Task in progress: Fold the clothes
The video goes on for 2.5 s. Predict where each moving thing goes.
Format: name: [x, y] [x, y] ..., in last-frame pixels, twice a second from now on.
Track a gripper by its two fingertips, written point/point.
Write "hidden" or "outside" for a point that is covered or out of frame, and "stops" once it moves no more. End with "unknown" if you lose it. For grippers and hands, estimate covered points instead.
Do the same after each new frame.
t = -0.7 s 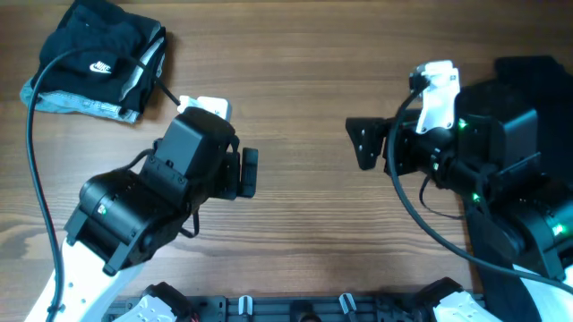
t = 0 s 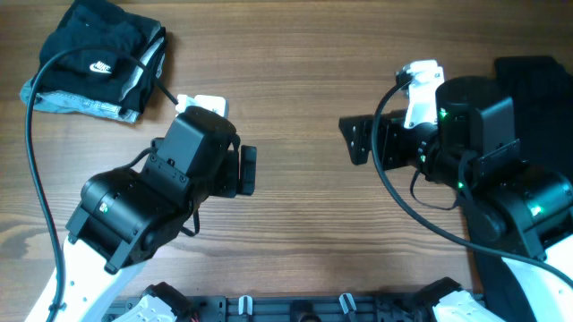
robot's left gripper: [190, 149]/[249, 156] [190, 149]/[248, 156] [191, 149]/[249, 156] [191, 149]/[249, 156] [140, 105]/[197, 95] [126, 179]/[169, 165]
robot's right gripper: [342, 120]/[392, 111] [360, 167]/[404, 150] [388, 172]/[432, 162] stops

